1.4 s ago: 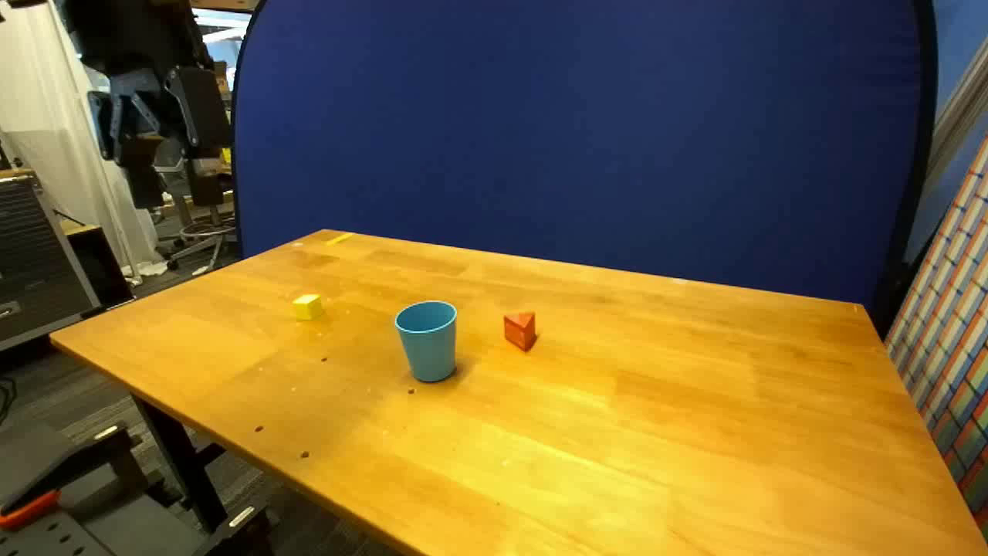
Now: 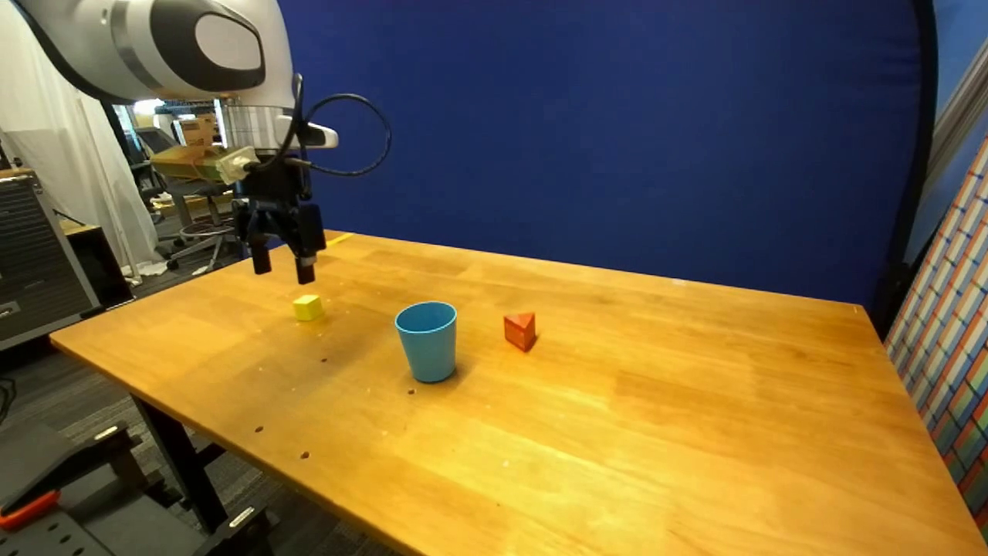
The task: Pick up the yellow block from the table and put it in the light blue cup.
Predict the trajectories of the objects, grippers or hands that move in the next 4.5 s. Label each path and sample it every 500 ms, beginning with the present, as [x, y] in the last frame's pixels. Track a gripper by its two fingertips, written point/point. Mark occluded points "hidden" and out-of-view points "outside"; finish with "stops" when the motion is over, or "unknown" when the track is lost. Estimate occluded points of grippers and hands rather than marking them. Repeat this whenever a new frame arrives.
yellow block: [307, 307] [307, 307] [307, 307] [307, 307] [307, 307] [304, 305] [317, 294] [357, 289] [395, 286] [418, 287]
gripper: [307, 282]/[265, 273] [332, 293]/[296, 285] [348, 305]/[314, 295] [339, 316]/[309, 303] [328, 318]/[308, 308] [313, 317]/[303, 310] [328, 302]/[322, 294] [364, 293]/[364, 284] [414, 302]/[416, 291] [439, 303]/[439, 292]

